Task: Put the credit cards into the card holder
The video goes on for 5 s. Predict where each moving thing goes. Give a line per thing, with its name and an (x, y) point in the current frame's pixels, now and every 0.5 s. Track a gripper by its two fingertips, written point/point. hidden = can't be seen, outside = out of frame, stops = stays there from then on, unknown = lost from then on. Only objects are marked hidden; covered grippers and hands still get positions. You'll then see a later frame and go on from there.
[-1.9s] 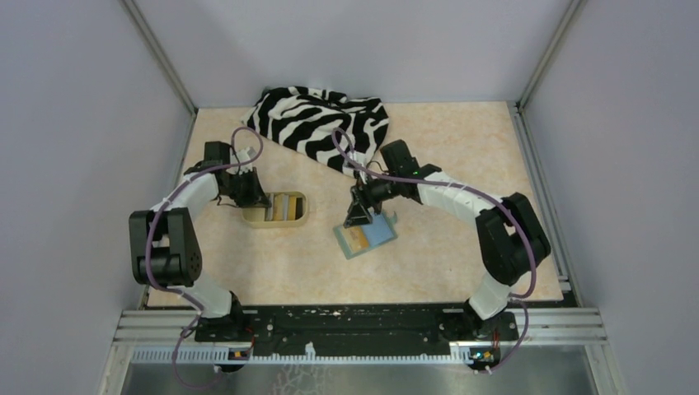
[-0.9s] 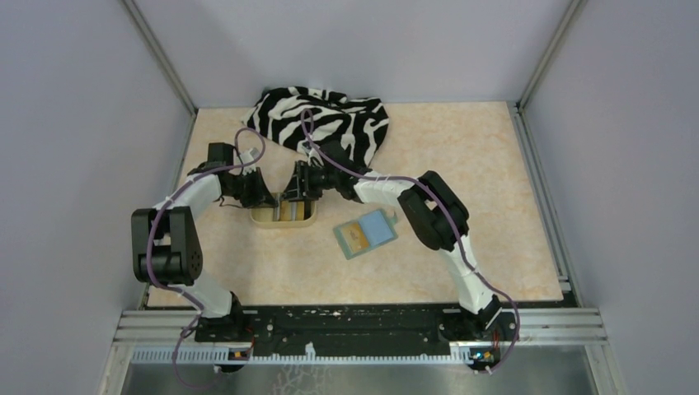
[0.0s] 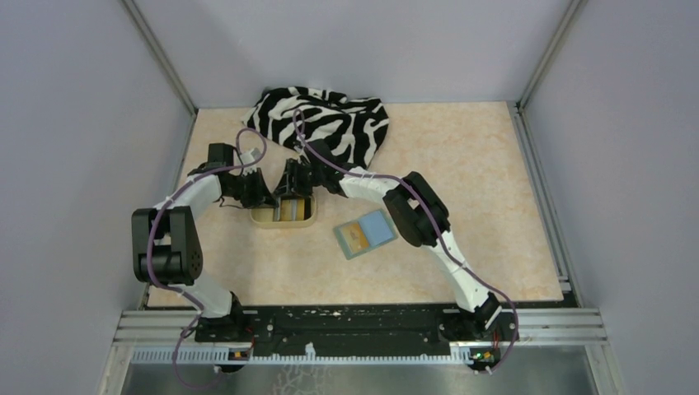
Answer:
silver credit card: (277, 208) (281, 210) (281, 210) (278, 210) (276, 210) (276, 210) (277, 210) (278, 209) (278, 206) (283, 201) (320, 196)
robot's left gripper: (278, 205)/(278, 205) (280, 207)/(280, 206) (275, 209)/(282, 207) (260, 209)/(260, 209) (255, 209)/(255, 209) (255, 209)/(255, 209) (255, 209)/(255, 209) (255, 209)/(255, 209) (255, 209)/(255, 209) (252, 203)/(252, 203) (247, 184)/(270, 184)
robot's right gripper: (272, 197)/(280, 199) (276, 200)/(278, 200) (277, 199)/(278, 199) (274, 199)/(276, 199) (268, 210)/(272, 210) (266, 209)/(270, 209) (273, 208)/(276, 208) (277, 206)/(278, 206) (279, 203)/(279, 203) (281, 189)/(281, 189) (313, 179)/(313, 179)

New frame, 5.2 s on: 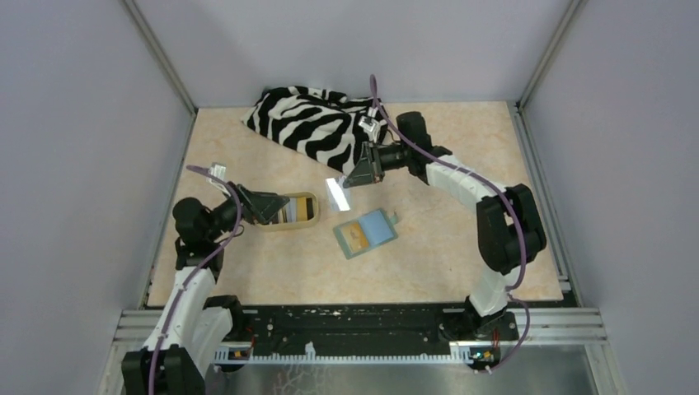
silver credit card: (337, 194) (353, 227) (354, 228) (352, 235) (343, 231) (341, 229) (344, 234) (344, 241) (349, 245) (357, 240) (358, 238)
robot's left gripper: (276, 195)/(287, 197) (316, 226)/(319, 241) (345, 224)/(348, 231) (348, 228)/(348, 228) (336, 225)/(336, 225) (333, 225)/(338, 233) (342, 233)/(342, 233) (337, 243)/(337, 243) (345, 248)/(345, 248) (354, 237)/(354, 237) (354, 239)/(354, 239)
robot's right gripper: (342, 185)/(342, 185) (359, 215)/(359, 215) (359, 218)/(359, 218) (356, 231)/(355, 225) (350, 238)/(348, 231) (349, 236)/(349, 236) (352, 240)/(352, 240) (366, 222)/(366, 209) (385, 219)/(391, 198) (390, 230)/(398, 219) (390, 227)/(399, 217)

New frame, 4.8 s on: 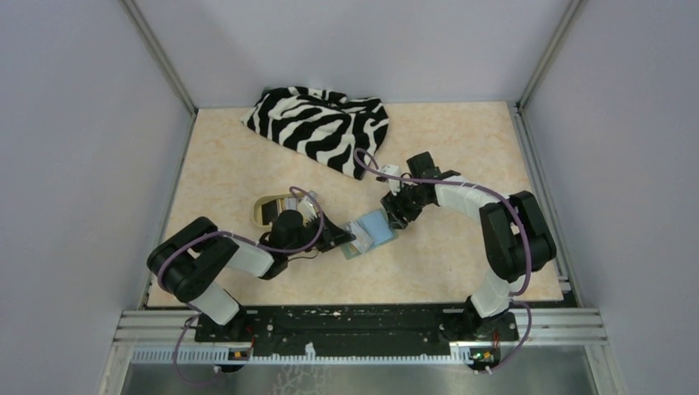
silver credit card: (358, 238) (358, 238) (358, 238) (361, 236) (365, 234) (367, 232) stops

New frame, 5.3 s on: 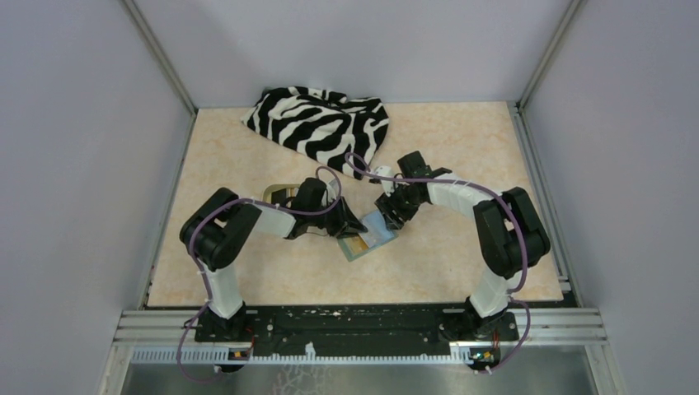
robot's left gripper: (362, 232)/(365, 229) (361, 232)/(364, 229) (361, 232)/(364, 229) (361, 232)/(364, 229) (360, 231)/(364, 229) (355, 229)/(360, 226) (343, 214)/(349, 213) (310, 212)/(330, 216) (307, 236)/(321, 236) (307, 243)/(321, 238) (309, 244)/(323, 239)
robot's right gripper: (388, 228)/(397, 216) (378, 217)/(381, 208) (353, 252)/(353, 252) (357, 242)/(357, 242) (365, 234)/(365, 234) (369, 234)/(369, 233) (375, 215)/(376, 205) (371, 214)/(374, 194) (372, 228)/(378, 213) (373, 228)/(381, 217) (373, 226)/(382, 218)

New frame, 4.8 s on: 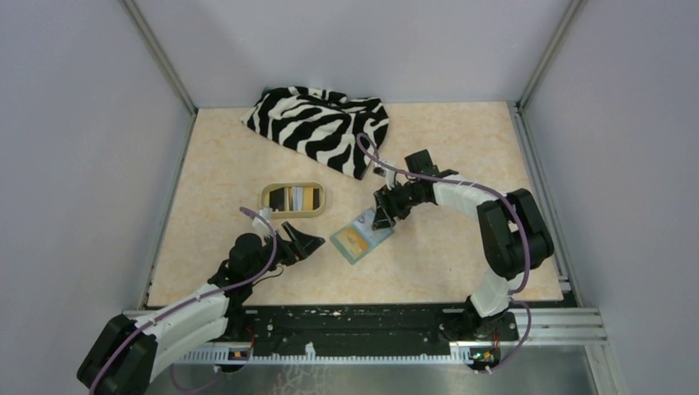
silver credit card: (371, 228) (371, 228) (371, 228) (371, 228) (369, 228) (364, 229) (362, 229) (362, 229) (362, 230) stops
robot's left gripper: (309, 245)/(323, 239) (310, 244)/(323, 239) (316, 247)/(326, 242) (328, 247)/(331, 246) (346, 237)/(346, 237) stops
robot's right gripper: (373, 227)/(382, 218) (374, 229)/(383, 223) (373, 227)/(381, 222) (373, 229)/(382, 224) (372, 229)/(380, 225) (367, 229)/(374, 227) (361, 225)/(366, 225) (363, 226)/(370, 225) (365, 231)/(373, 229) (363, 231)/(368, 231) (359, 228)/(364, 229)

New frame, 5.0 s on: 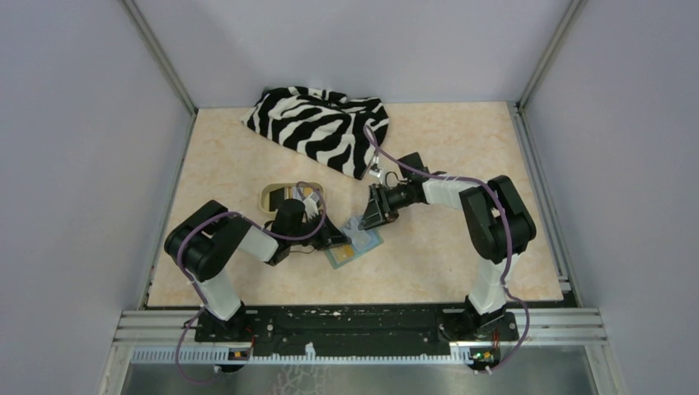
silver credit card: (356, 231) (354, 232) (352, 233) (348, 237) (340, 248) stops
robot's left gripper: (351, 240)/(351, 240) (352, 240)/(354, 239) (346, 244)/(350, 242) (338, 245)/(342, 242) (323, 244)/(329, 242) (301, 211)/(312, 209) (293, 193)/(303, 193) (258, 196)/(283, 193) (257, 197)/(272, 191) (268, 204)/(270, 203) (288, 223)/(289, 223)
robot's right gripper: (358, 228)/(363, 228) (354, 235)/(358, 236) (348, 242)/(353, 244) (347, 245)/(352, 246) (349, 245)/(355, 245) (356, 238)/(359, 232) (359, 234)/(363, 227) (361, 234)/(366, 226) (363, 232)/(367, 223) (349, 208)/(353, 199) (330, 204)/(337, 198)

